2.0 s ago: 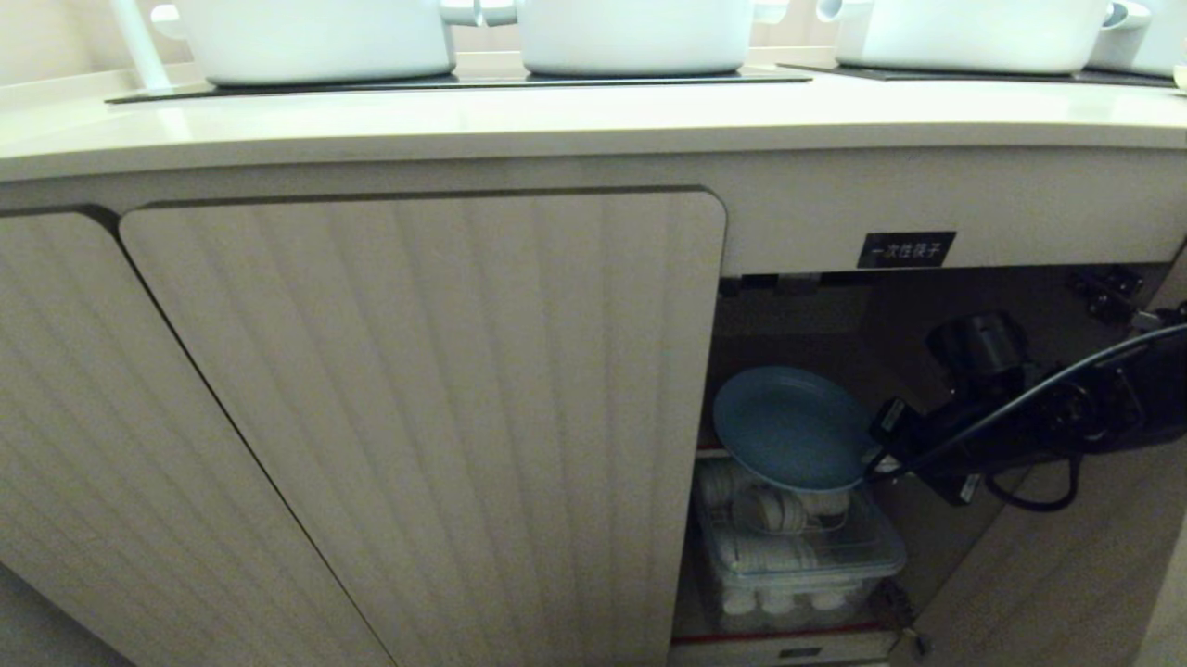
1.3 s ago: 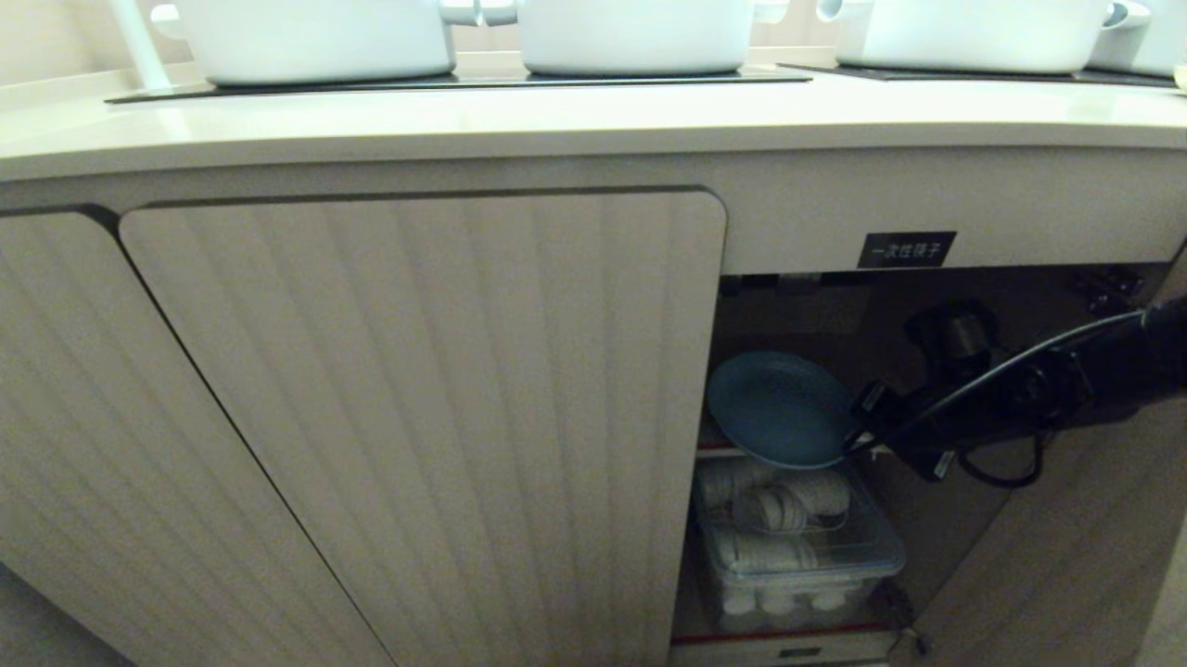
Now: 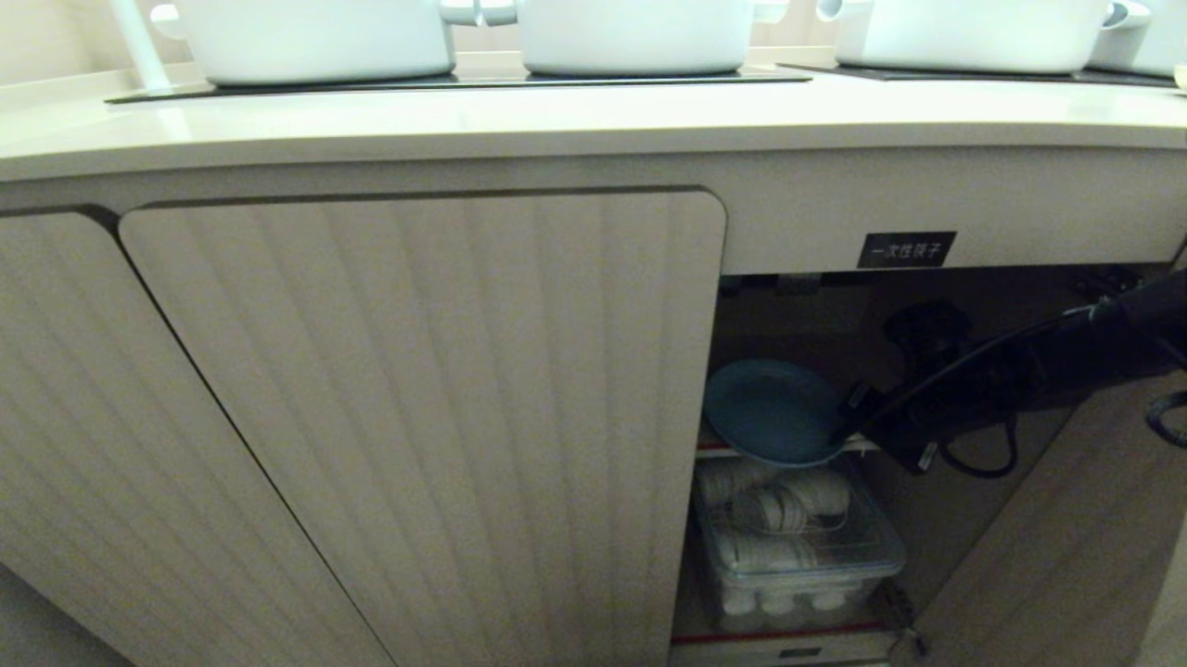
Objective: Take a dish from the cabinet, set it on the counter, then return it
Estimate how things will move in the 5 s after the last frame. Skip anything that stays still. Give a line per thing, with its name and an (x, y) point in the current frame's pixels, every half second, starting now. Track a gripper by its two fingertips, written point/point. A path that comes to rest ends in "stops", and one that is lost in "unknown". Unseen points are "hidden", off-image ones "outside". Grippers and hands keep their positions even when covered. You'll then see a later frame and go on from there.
blue plate: (777, 411) (774, 403) (772, 396) (770, 389) stops
robot's right gripper: (844, 441)/(848, 443) (841, 432)/(845, 435) (836, 421)/(839, 423) (831, 414)/(834, 417) (826, 410)/(830, 412) (826, 410)/(830, 412) (826, 406)/(829, 409) (825, 407)/(828, 410) (825, 408)/(828, 410) (812, 395)/(844, 419) (804, 387)/(853, 424)

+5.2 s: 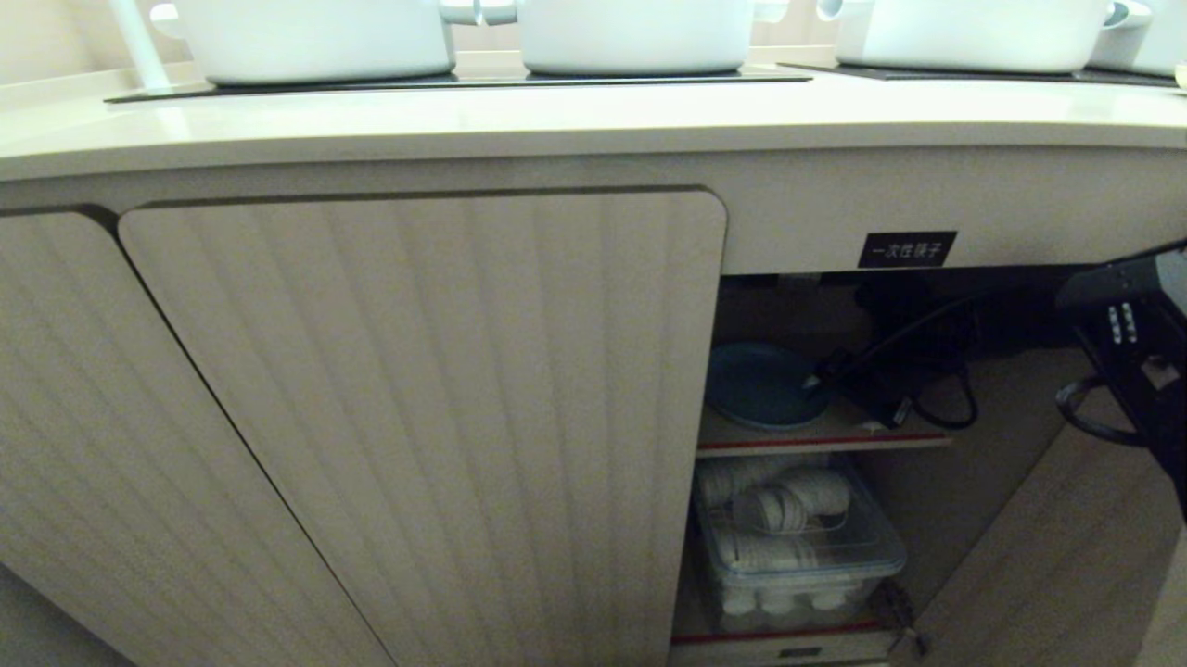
robot's right gripper: (807, 387)/(861, 424) (807, 385)/(868, 421) (811, 376)/(875, 409) (803, 374)/(868, 391) (808, 342)/(874, 354) (824, 350)/(872, 356) (854, 360)/(857, 361) (864, 368)/(867, 368) (878, 382)/(880, 382) (892, 399)/(895, 399) (933, 461)/(937, 461)

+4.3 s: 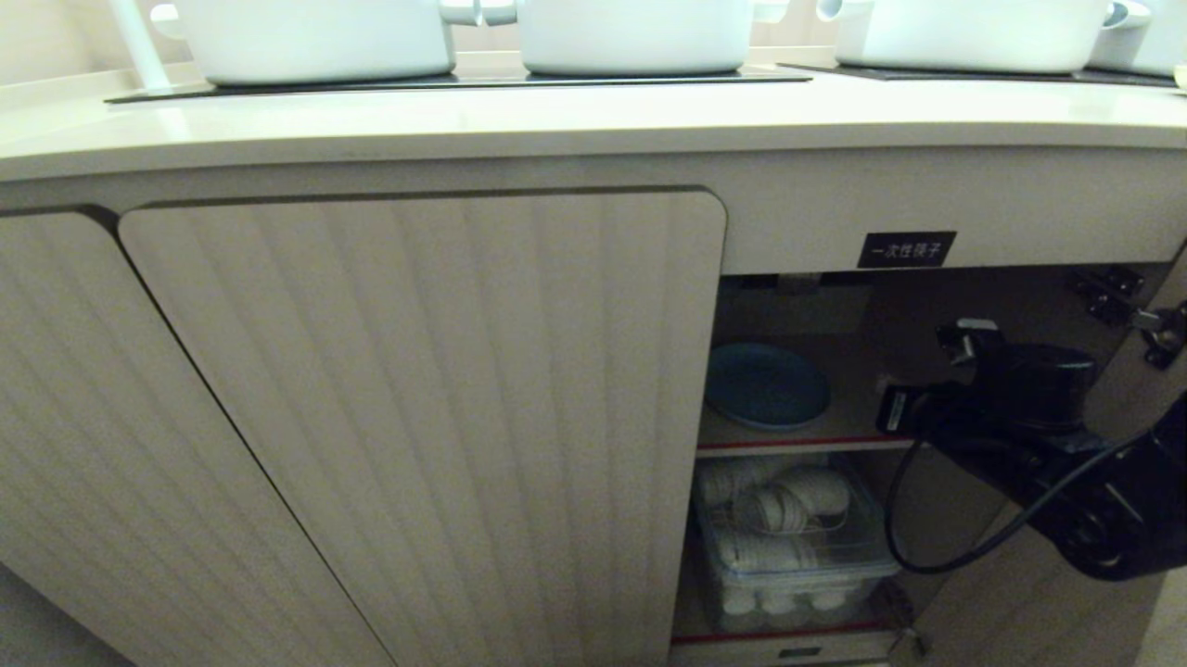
robot's right gripper: (883, 385)/(886, 385) (913, 432)/(916, 432) (952, 502)/(955, 502) (980, 527)/(984, 527) (1041, 597)/(1045, 597) outside outside outside outside outside outside

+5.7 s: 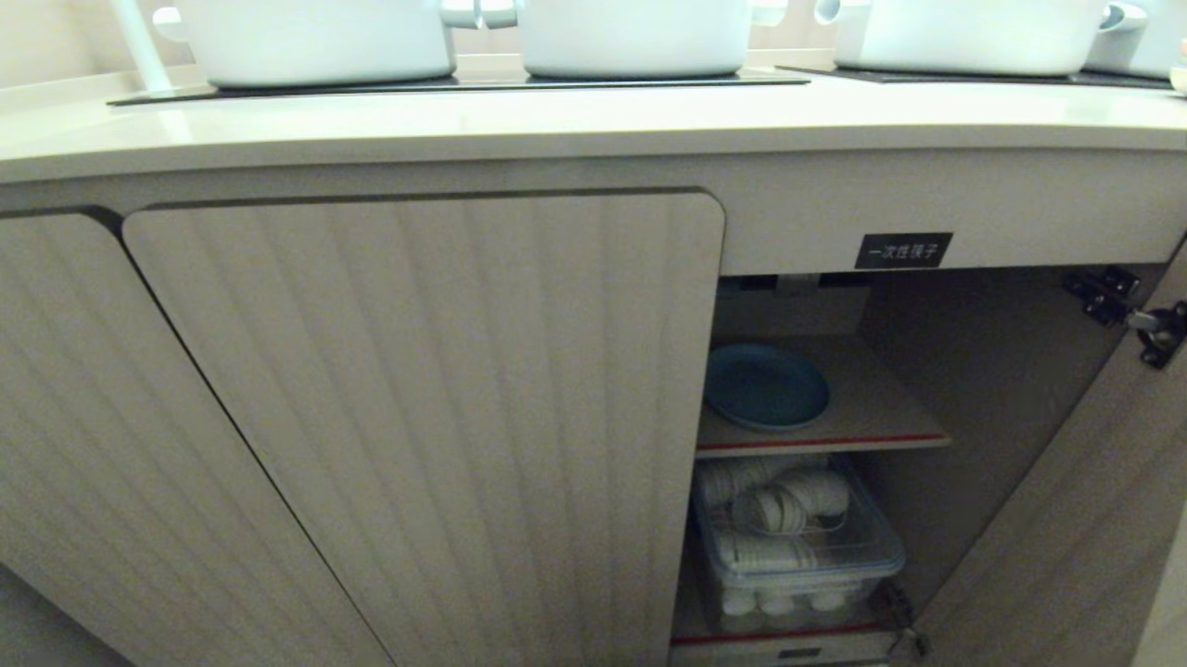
blue plate: (766, 385) (766, 385) (766, 385) (766, 385) (761, 376) (744, 343) (736, 327) (734, 321) (731, 315) (701, 315) (681, 315)
beige ribbed cabinet door: (1098, 537) (1098, 537) (1098, 537) (1098, 537) (1092, 524) (1072, 476) (1062, 457) (1058, 454) (1053, 450) (1035, 441) (1023, 435)

